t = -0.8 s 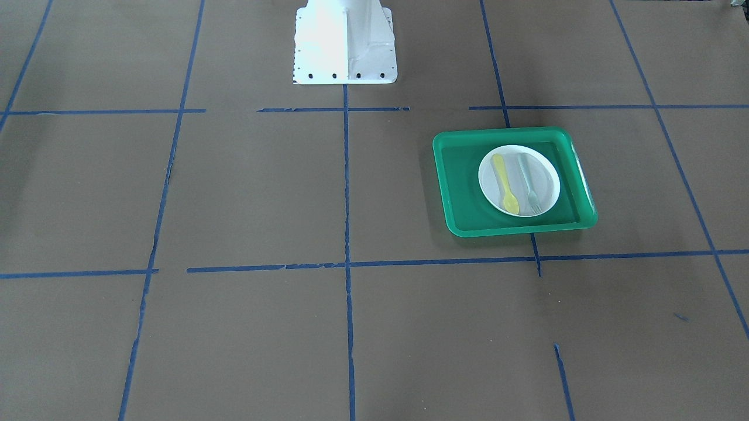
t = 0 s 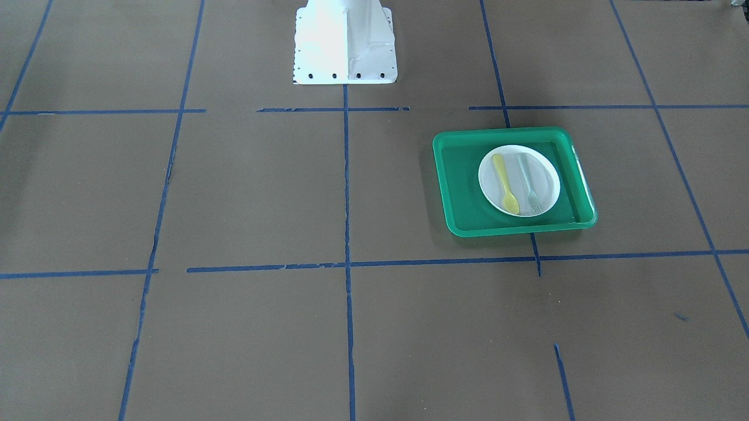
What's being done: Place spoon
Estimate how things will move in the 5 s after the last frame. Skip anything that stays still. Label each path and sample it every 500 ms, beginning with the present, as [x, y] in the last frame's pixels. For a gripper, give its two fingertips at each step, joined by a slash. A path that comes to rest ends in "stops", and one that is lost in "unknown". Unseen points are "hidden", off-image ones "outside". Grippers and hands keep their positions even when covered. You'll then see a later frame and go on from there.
yellow plastic spoon: [507, 187] [507, 187] [507, 187] [507, 187] [507, 187] [507, 187] [498, 188] [490, 189] [481, 189] [475, 191] [470, 192]
robot's left gripper: outside [698, 168]/[655, 164] [595, 185]/[556, 184] [541, 189]/[505, 190] [520, 188]/[499, 188] [512, 186]/[497, 186] [508, 186]/[500, 186] [506, 179]/[500, 179] [483, 184]/[476, 185] [473, 186]/[467, 187] [490, 181]/[457, 183]

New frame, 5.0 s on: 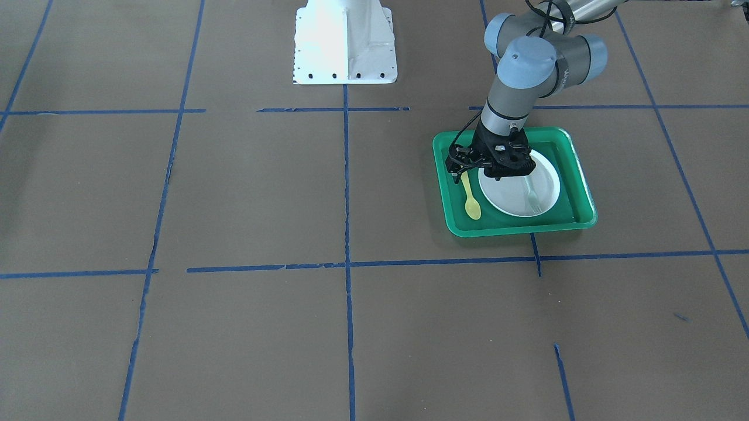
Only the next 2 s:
robot's left gripper: [493, 180]/[457, 183] [594, 190]/[550, 188] outside/[717, 159] outside outside

